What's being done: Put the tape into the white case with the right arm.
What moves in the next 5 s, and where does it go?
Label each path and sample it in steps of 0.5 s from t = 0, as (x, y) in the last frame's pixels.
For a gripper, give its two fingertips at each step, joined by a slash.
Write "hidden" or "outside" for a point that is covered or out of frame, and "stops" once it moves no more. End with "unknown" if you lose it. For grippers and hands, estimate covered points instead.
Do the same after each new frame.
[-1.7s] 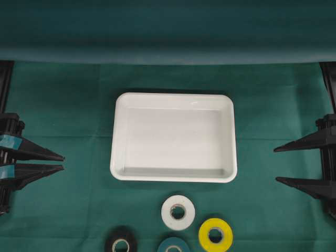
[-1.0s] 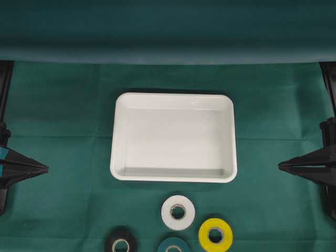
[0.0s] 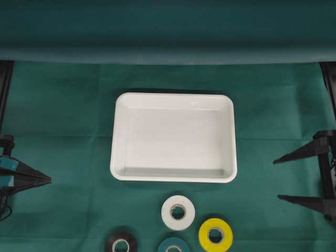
right gripper: (273, 163)/(277, 196) (275, 179)/(283, 212) (278, 196)/(289, 227) (279, 207)/(292, 237) (280, 214)/(294, 243) (267, 223)/(282, 250) (249, 238)/(265, 251) (232, 250)/(249, 251) (222, 251)/(239, 251) (219, 251)/(234, 251) (218, 251)/(228, 251)

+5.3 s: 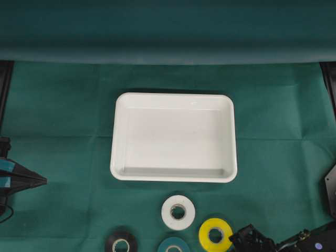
blue tape roll: hidden hidden hidden hidden (220, 236) (217, 205) (214, 174) (211, 155) (208, 154) (204, 152) (204, 152)
right gripper: (218, 251)/(226, 251) (218, 251)/(224, 251) (220, 251)/(226, 251) (223, 251)/(228, 251) (221, 235)/(226, 245) (218, 203)/(221, 213) (215, 171)/(216, 181) (217, 150)/(217, 163) (226, 144)/(225, 163) (236, 138)/(235, 162) (275, 139)/(271, 166)

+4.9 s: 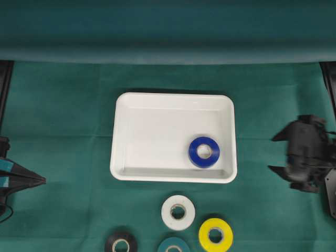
right gripper: (271, 140)/(268, 166) (284, 138)/(279, 164) (276, 166)/(278, 194) (276, 180)/(282, 209) (268, 192)/(276, 221) (255, 204)/(264, 231) (230, 220)/(240, 248) (215, 229)/(225, 251) (212, 232)/(221, 251) (209, 235)/(218, 251) (208, 237)/(215, 248)

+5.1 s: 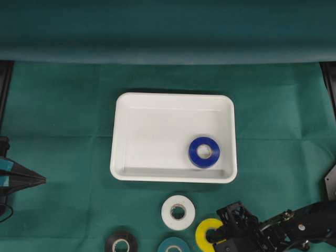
yellow tape roll: (212, 236) (213, 234) (214, 226) (192, 233) (177, 225) (176, 192) (177, 152) (178, 123) (179, 119) (179, 123) (179, 125)
right gripper: (207, 238)/(214, 247) (210, 237)/(215, 246) (214, 231)/(219, 240) (193, 239)/(198, 247) (178, 230)/(183, 239) (176, 194)/(180, 204) (177, 153)/(179, 163) (178, 123)/(179, 133) (184, 118)/(185, 131) (196, 119)/(196, 140) (218, 124)/(217, 149)

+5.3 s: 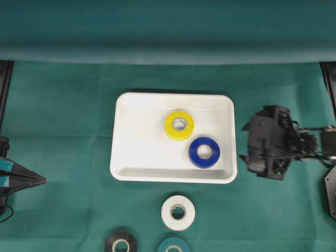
right gripper: (242, 130)/(239, 155) (258, 136)/(253, 162) (258, 155)/(257, 182) (258, 175)/(262, 203) (254, 179)/(258, 207) (233, 187)/(238, 213) (208, 197)/(214, 221) (184, 206)/(191, 228) (178, 208)/(185, 229) (175, 210)/(182, 228) (172, 212)/(178, 227)

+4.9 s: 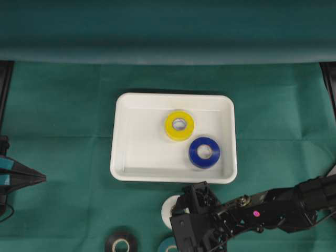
white tape roll: (178, 213) (178, 214) (179, 208) (176, 200) (160, 202) (143, 201) (146, 160) (147, 151) stops
right gripper: (172, 212)/(178, 228) (172, 214)/(176, 225) (174, 209)/(178, 220) (173, 203)/(177, 213) (158, 205)/(161, 215) (141, 204)/(144, 214) (144, 161)/(146, 172) (146, 150)/(148, 161) (145, 145)/(148, 166) (180, 138)/(182, 162) (229, 137)/(228, 164)

